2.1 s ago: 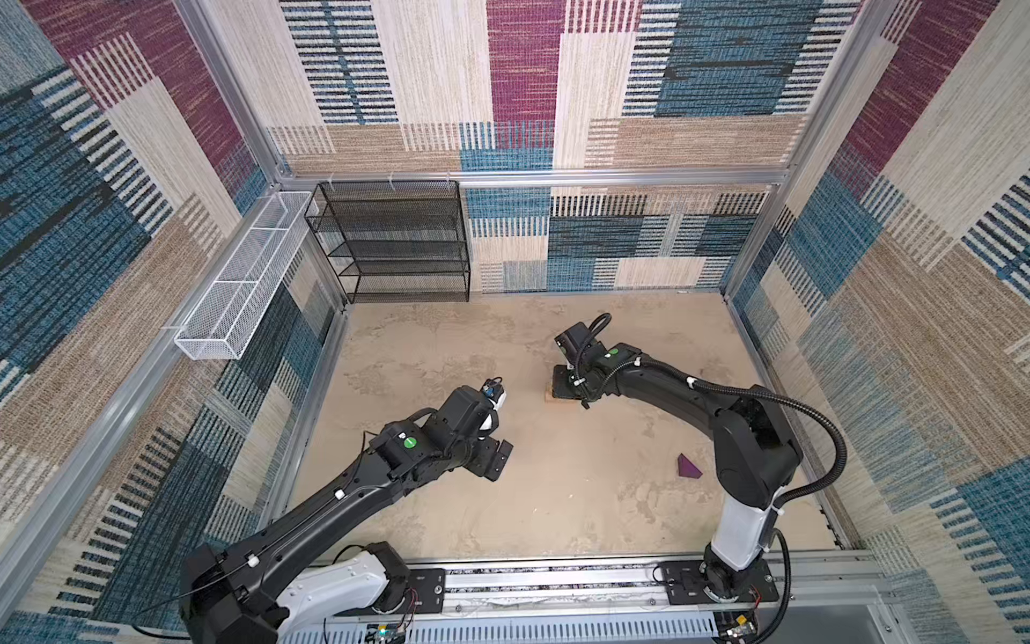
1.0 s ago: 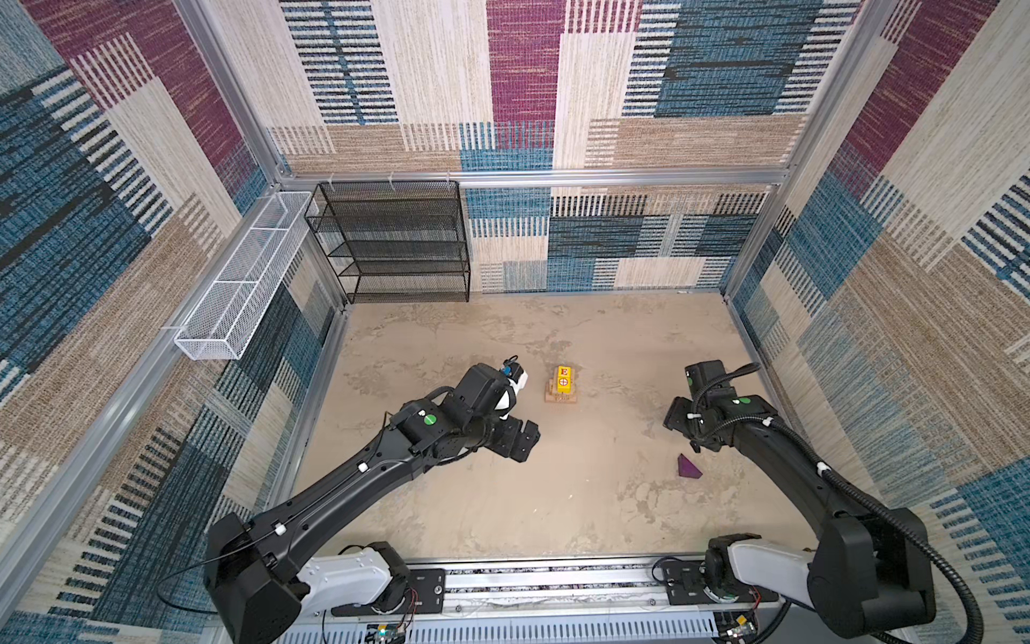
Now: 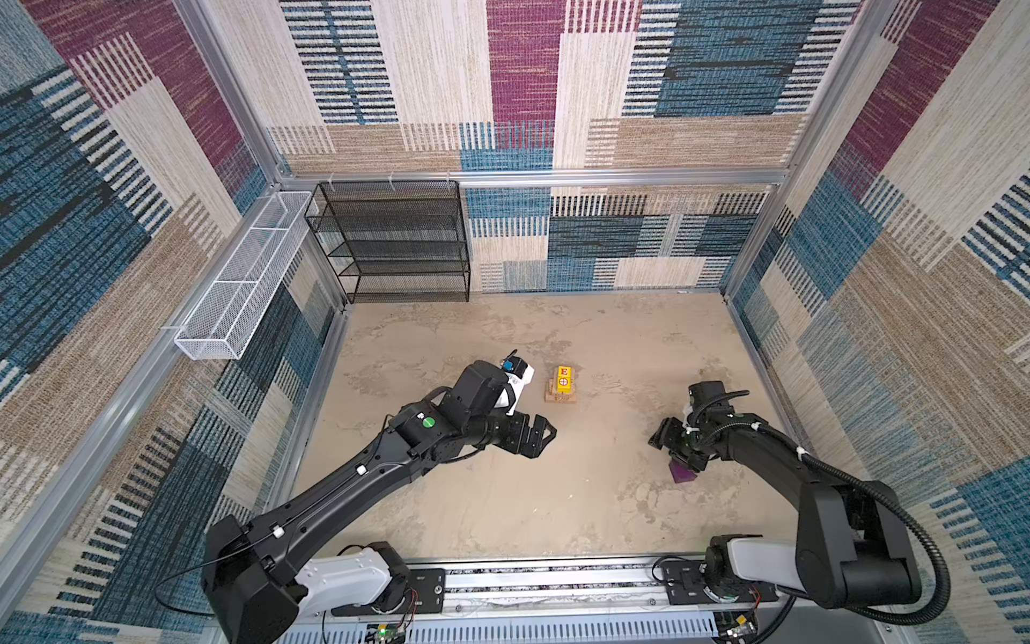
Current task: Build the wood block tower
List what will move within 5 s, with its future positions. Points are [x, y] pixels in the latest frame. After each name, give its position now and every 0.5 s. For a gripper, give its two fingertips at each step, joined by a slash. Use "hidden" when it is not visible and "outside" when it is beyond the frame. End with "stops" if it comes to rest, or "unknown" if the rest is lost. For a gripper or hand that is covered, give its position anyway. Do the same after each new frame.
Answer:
purple triangular block: [681, 470] [679, 475] [678, 479] [663, 483] [644, 488] [645, 489] hidden hidden hidden hidden hidden
robot's left gripper: [517, 420]/[555, 434] [513, 422]/[551, 436] [510, 419]/[548, 435] [509, 424]/[547, 440] [509, 428]/[547, 443] [507, 431]/[545, 447] [501, 426]/[540, 441] [466, 416]/[509, 427] [455, 419]/[500, 428] [456, 423]/[500, 432] [465, 431]/[506, 448]
robot's right gripper: [649, 444]/[671, 459] [653, 442]/[681, 459] [663, 458]/[691, 476] [625, 464]/[650, 478] [637, 484]/[662, 497] [636, 490]/[651, 497] [622, 484]/[635, 485] [612, 491]/[626, 484] [577, 504]/[596, 495] [562, 512]/[586, 496] [572, 519]/[592, 500]

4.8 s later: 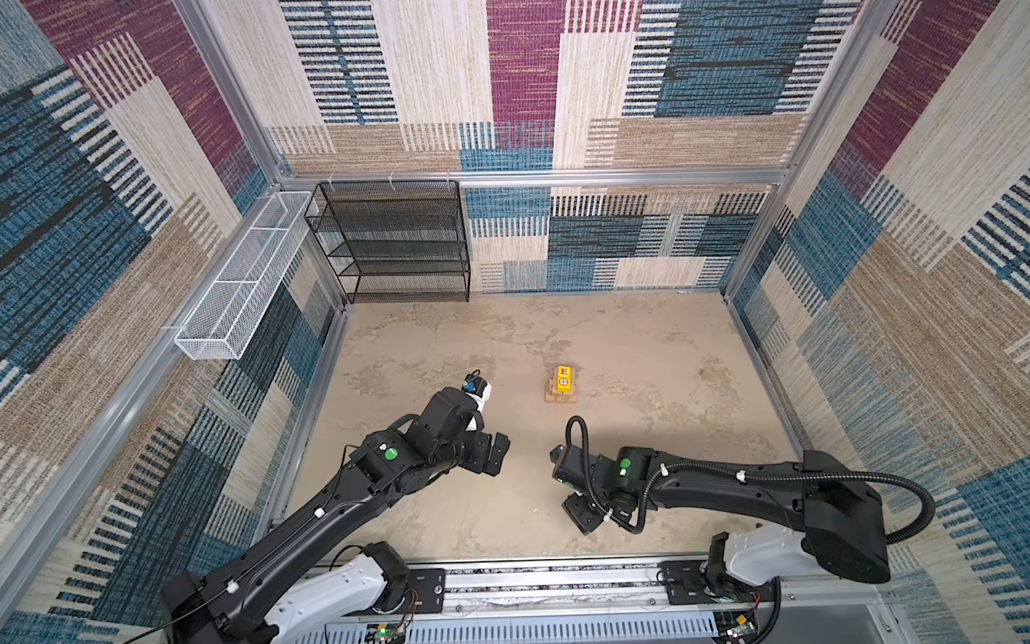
robot's right gripper: [572, 518]/[592, 500] [568, 517]/[587, 499] [568, 510]/[580, 501] [562, 512]/[580, 502] [568, 514]/[581, 506] [560, 502]/[570, 496] [552, 429]/[564, 426] [570, 379]/[582, 379] [566, 370]/[578, 370] stops

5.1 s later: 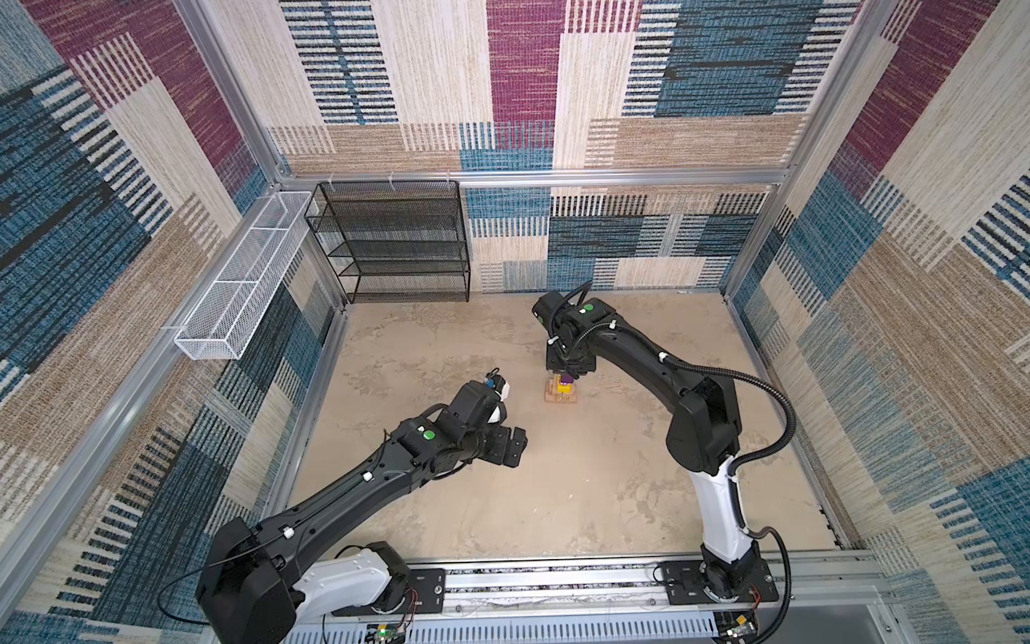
robot's left gripper: [485, 431]/[525, 442] [485, 430]/[524, 441] [484, 430]/[524, 441] [484, 429]/[523, 440] [484, 429]/[523, 440] [483, 428]/[523, 439] [483, 428]/[522, 439] [477, 421]/[518, 430] [428, 387]/[471, 381] [373, 398]/[415, 387] [390, 405]/[431, 404]
robot's right gripper: [562, 368]/[573, 369] [560, 370]/[571, 371] [560, 370]/[571, 371] [560, 374]/[571, 375] [560, 373]/[571, 373] [560, 370]/[571, 371] [557, 370]/[573, 372] [550, 359]/[579, 361] [580, 323]/[611, 323] [678, 356]/[710, 362] [665, 385]/[695, 384]

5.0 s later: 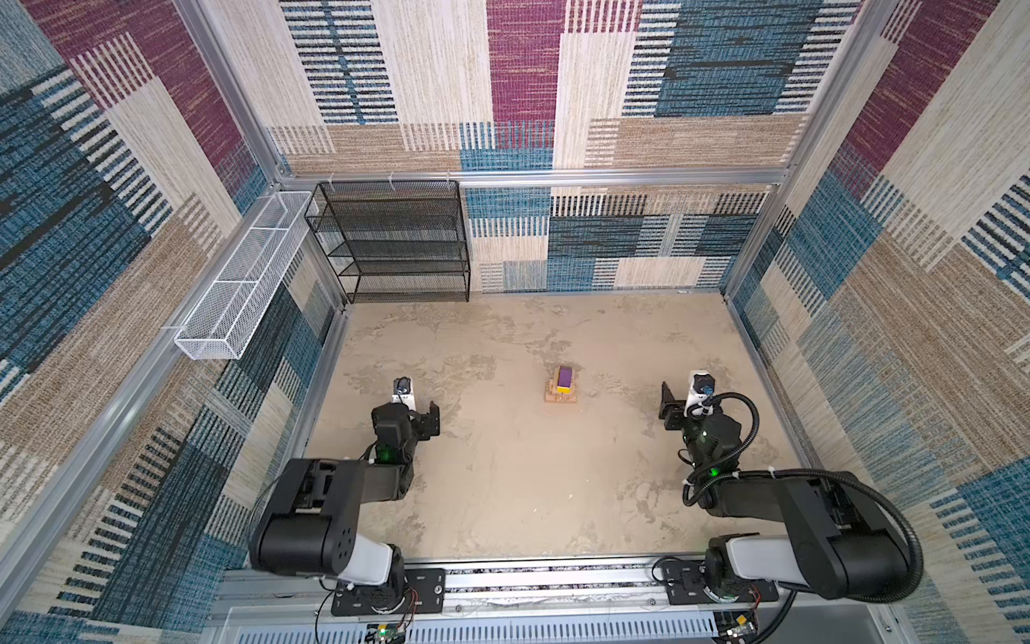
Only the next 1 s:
robot's left gripper: [390, 405]/[431, 404] [380, 387]/[421, 383] [380, 389]/[420, 384]

